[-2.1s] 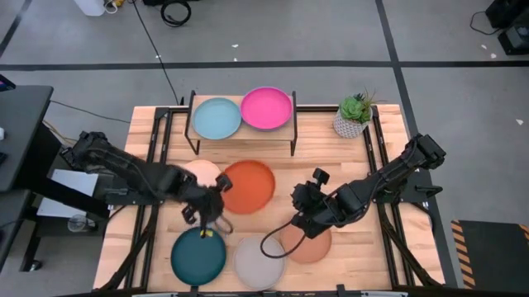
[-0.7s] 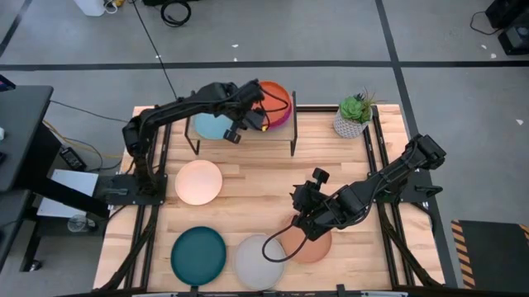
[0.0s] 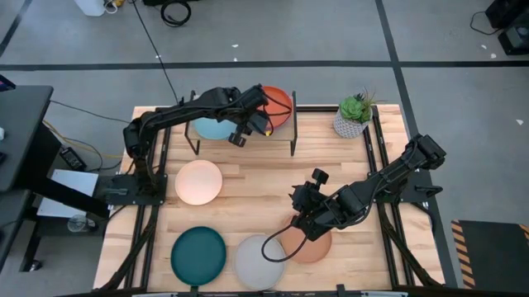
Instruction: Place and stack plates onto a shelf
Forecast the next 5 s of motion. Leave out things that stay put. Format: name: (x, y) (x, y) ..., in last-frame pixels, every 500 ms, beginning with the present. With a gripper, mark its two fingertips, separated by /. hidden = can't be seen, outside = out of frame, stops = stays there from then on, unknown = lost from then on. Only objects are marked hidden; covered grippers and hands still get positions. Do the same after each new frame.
robot's left gripper: (257, 121)/(254, 127) (263, 126)/(260, 134) (254, 163)/(251, 170) (227, 177)/(226, 183) (209, 206)/(208, 212) (209, 214)/(207, 220) (209, 220)/(208, 226) (211, 208)/(211, 214) (208, 195)/(208, 200) stops
robot's right gripper: (290, 194)/(293, 188) (295, 194)/(298, 188) (282, 176)/(285, 171) (266, 173)/(268, 168) (269, 176)/(271, 171) (265, 183)/(266, 178) (266, 190)/(267, 185) stops

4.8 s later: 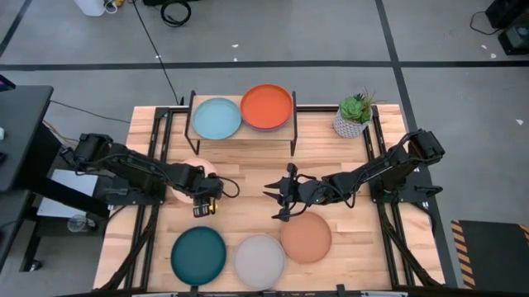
pale pink plate: (194, 181) (194, 181) (194, 181) (201, 181) (212, 180) (222, 156) (216, 117) stops
robot's left gripper: (206, 193)/(206, 198) (205, 195)/(206, 200) (205, 195)/(206, 200) (205, 195)/(205, 196) (208, 204)/(208, 205) (216, 179)/(216, 179) (214, 143)/(214, 144) (207, 139)/(207, 139) (210, 137)/(210, 139) stops

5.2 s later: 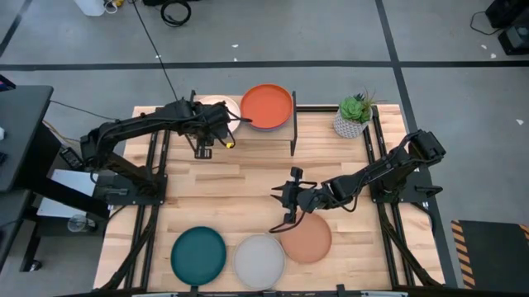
dark teal plate: (198, 256) (198, 256) (198, 256) (197, 254) (197, 256) (196, 254) (204, 229) (250, 149) (265, 99) (266, 103) (267, 106)
robot's left gripper: (211, 133)/(211, 138) (211, 170)/(210, 175) (211, 224)/(209, 230) (211, 228)/(209, 233) (212, 227)/(210, 232) (210, 230)/(209, 232) (209, 208)/(209, 208) (238, 108)/(239, 108) (248, 82)/(248, 82) (245, 85)/(246, 85) (250, 82)/(254, 88)
robot's right gripper: (271, 194)/(272, 189) (272, 197)/(273, 192) (272, 200)/(273, 195) (271, 200)/(272, 195) (271, 200)/(272, 195) (272, 201)/(272, 196) (272, 202)/(273, 197) (275, 210)/(276, 205) stops

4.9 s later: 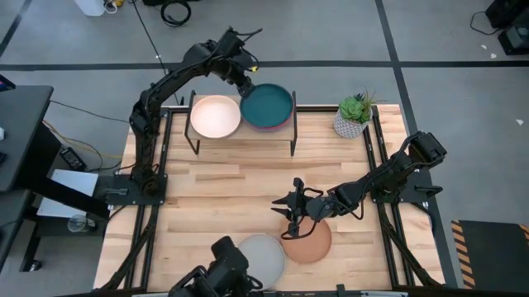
light grey plate: (260, 262) (260, 262) (260, 262) (260, 262) (260, 262) (260, 262) (260, 262) (257, 261) (250, 258) (238, 203) (228, 132)
robot's left gripper: (247, 82)/(252, 87) (253, 110)/(253, 117) (263, 157)/(261, 163) (259, 202)/(257, 209) (255, 227)/(252, 234) (247, 234)/(246, 242) (253, 232)/(254, 239) (253, 231)/(253, 238) (250, 233)/(250, 233) (238, 181)/(238, 181) (212, 98)/(212, 98)
robot's right gripper: (271, 208)/(272, 203) (272, 208)/(272, 203) (289, 210)/(290, 206) (302, 210)/(303, 206) (296, 211)/(297, 207) (296, 210)/(297, 205) stops

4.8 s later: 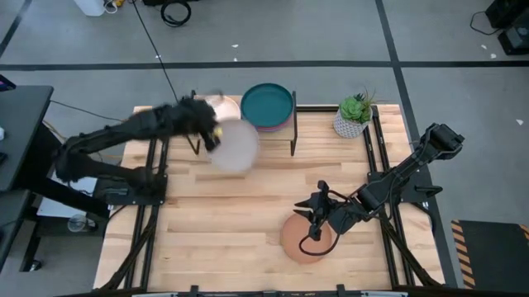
light grey plate: (233, 146) (221, 110) (220, 110) (219, 111) (218, 114) stops
peach plate: (306, 238) (306, 238) (306, 238) (306, 238) (306, 238) (306, 238) (306, 238) (306, 238) (306, 238) (300, 238) (286, 239)
robot's left gripper: (219, 123)/(219, 123) (206, 96)/(207, 96) (210, 94)/(210, 95) (199, 93)/(200, 93) (202, 96)/(204, 98) (208, 107)/(211, 113) (234, 157)/(233, 164) (245, 211)/(242, 218) (245, 217)/(242, 224) (247, 216)/(243, 223) (244, 240)/(239, 246)
robot's right gripper: (294, 210)/(295, 206) (292, 207)/(293, 203) (292, 207)/(293, 203) (292, 207)/(293, 203) (292, 208)/(293, 204) (292, 208)/(293, 204) (290, 217)/(291, 212) (305, 224)/(306, 220) (337, 232)/(338, 228) (321, 237)/(322, 233) (314, 233)/(315, 228)

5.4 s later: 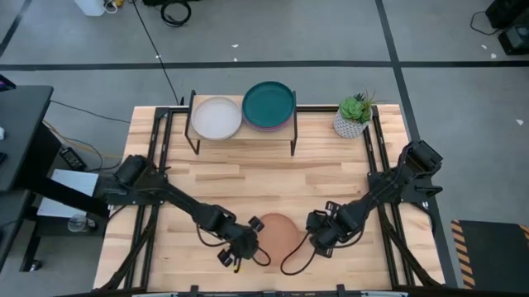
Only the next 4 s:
peach plate: (274, 239) (266, 231) (254, 206) (232, 140) (216, 112) stops
robot's left gripper: (256, 247)/(251, 252) (251, 245)/(248, 247) (239, 237)/(239, 237) (225, 159)/(225, 160) (218, 134)/(218, 134) (221, 132)/(221, 139) (231, 137)/(230, 144) (230, 169)/(229, 177) (219, 180)/(218, 187)
robot's right gripper: (320, 234)/(321, 230) (320, 234)/(321, 230) (320, 235)/(321, 231) (315, 235)/(316, 231) (311, 235)/(312, 231) (310, 236)/(311, 232) (308, 232)/(309, 228) (298, 202)/(299, 199) (312, 175)/(312, 174)

